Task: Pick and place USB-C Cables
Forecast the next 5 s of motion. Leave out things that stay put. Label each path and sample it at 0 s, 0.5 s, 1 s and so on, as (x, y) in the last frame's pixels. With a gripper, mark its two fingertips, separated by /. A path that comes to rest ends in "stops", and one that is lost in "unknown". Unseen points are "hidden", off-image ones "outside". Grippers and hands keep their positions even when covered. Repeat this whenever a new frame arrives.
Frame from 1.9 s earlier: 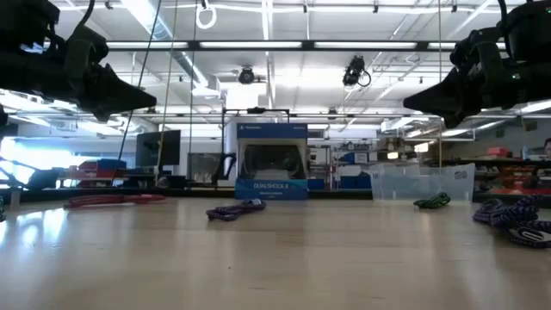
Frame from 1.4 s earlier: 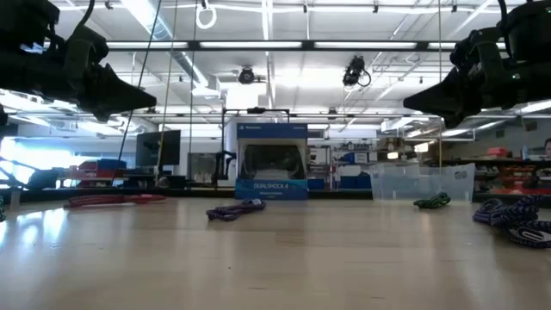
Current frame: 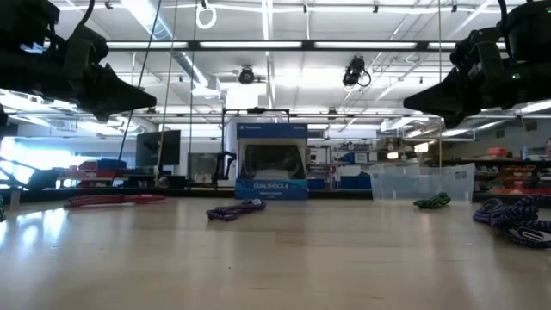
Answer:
robot's left gripper: (156, 103)/(156, 102) (156, 103)/(156, 102) (156, 103)/(156, 102) (156, 102)/(156, 101) (156, 104)/(156, 102) (158, 87)/(158, 84) (159, 67)/(154, 57) (164, 65)/(163, 59) (194, 96)/(193, 92) (216, 101)/(213, 102) (223, 89)/(221, 90)
robot's right gripper: (403, 103)/(403, 104) (403, 103)/(403, 104) (403, 103)/(403, 104) (403, 103)/(403, 104) (401, 69)/(401, 70) (400, 63)/(400, 65) (380, 94)/(380, 99) (359, 94)/(358, 91) (413, 157)/(398, 153) (440, 180)/(413, 176) (442, 197)/(417, 191)

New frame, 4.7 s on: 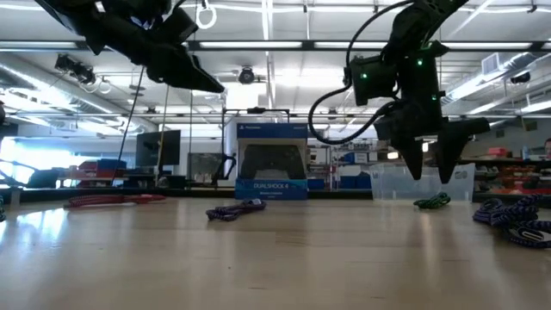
green braided cable: (432, 201) (432, 201) (431, 202) (424, 192) (405, 169) (387, 146) (396, 143) (413, 150) (423, 173) (424, 191) (424, 195)
robot's left gripper: (223, 88)/(221, 89) (223, 90)/(221, 90) (219, 96)/(218, 96) (218, 99)/(216, 98) (218, 98)/(216, 98) (216, 102)/(214, 101) stops
robot's right gripper: (445, 183)/(418, 179) (444, 203)/(419, 196) (442, 207)/(427, 202) (431, 206)/(426, 204) (422, 195)/(420, 194) (384, 147)/(383, 147) (387, 141)/(387, 141) (414, 153)/(414, 153) (421, 165)/(419, 165) (420, 163)/(416, 161) (390, 135)/(385, 135)

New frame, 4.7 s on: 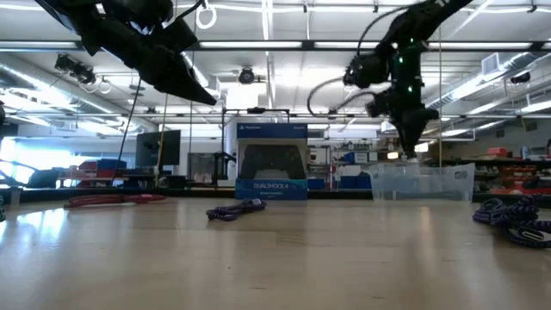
dark blue braided cable: (516, 221) (516, 221) (516, 221) (516, 221) (516, 221) (504, 220) (435, 192) (366, 171) (387, 163) (409, 156) (427, 153)
robot's left gripper: (215, 103)/(213, 102) (215, 103)/(213, 103) (213, 105)/(211, 104) (214, 103)/(211, 101) (220, 95)/(218, 94) (223, 89)/(221, 89) (223, 89)/(221, 88) (223, 89)/(221, 89) (220, 94)/(218, 93) stops
robot's right gripper: (407, 151)/(404, 149) (385, 126)/(377, 127) (439, 128)/(407, 137) (525, 174)/(472, 182) (527, 207)/(473, 207) (501, 228)/(467, 223) (441, 198)/(437, 197) (370, 175)/(369, 174) (362, 145)/(361, 144) (400, 140)/(399, 140) (431, 156)/(430, 156)

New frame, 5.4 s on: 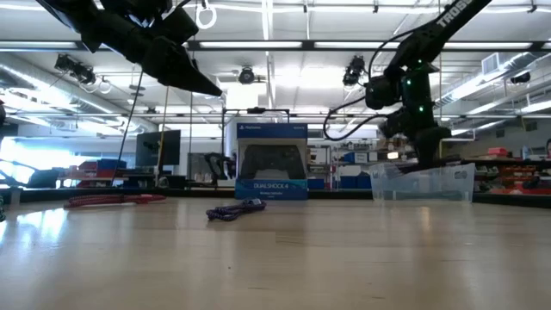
dark blue braided cable: (430, 164) (426, 184) (424, 187) (423, 191) stops
robot's right gripper: (425, 169)/(425, 168) (423, 176)/(421, 174) (419, 157)/(417, 154) (441, 110)/(430, 117) (536, 103)/(498, 118) outside outside outside outside outside outside

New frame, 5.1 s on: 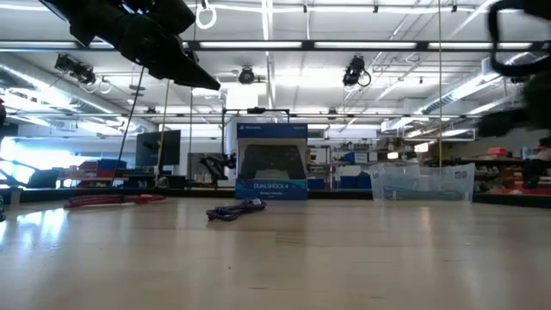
light grey cable: hidden hidden (401, 149) (396, 139) (403, 162) (403, 177) (404, 184) stops
robot's left gripper: (219, 88)/(214, 85) (217, 90)/(212, 87) (215, 93)/(211, 89) (215, 94)/(211, 89) (213, 94)/(208, 88) (210, 98)/(205, 93) (192, 119)/(196, 119) (171, 135)/(178, 135) (145, 155)/(154, 154) (138, 159)/(146, 158) (131, 164)/(140, 162)
robot's right gripper: outside (446, 180)/(441, 179) (396, 148)/(395, 147) (395, 139)/(394, 138) (403, 162)/(403, 161) (402, 171)/(400, 166) (371, 143)/(376, 142) (325, 111)/(328, 116) (289, 70)/(290, 79) (288, 67)/(288, 76) (290, 76)/(291, 83)

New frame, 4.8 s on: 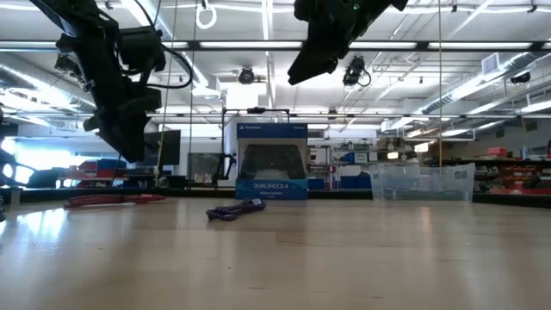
red braided cable: (115, 201) (115, 201) (119, 201) (123, 201) (126, 201) (126, 201) (126, 201) (139, 191) (156, 178) (178, 157) (224, 107)
robot's left gripper: (132, 161)/(140, 160) (114, 184)/(123, 183) (110, 195)/(121, 195) (124, 195)/(136, 191) (132, 187)/(142, 180) (131, 191)/(141, 191) (126, 207)/(135, 210) (132, 208)/(134, 208) (141, 203)/(141, 203) (186, 158)/(187, 157) (240, 99)/(240, 98)
robot's right gripper: (290, 75)/(290, 82) (291, 76)/(291, 83) (291, 77)/(291, 84) (292, 78)/(293, 86) (296, 81)/(296, 88) (303, 96)/(303, 102) (302, 94)/(302, 101) (300, 88)/(298, 96) (293, 83)/(293, 91) (294, 84)/(293, 92) (271, 59)/(271, 67)

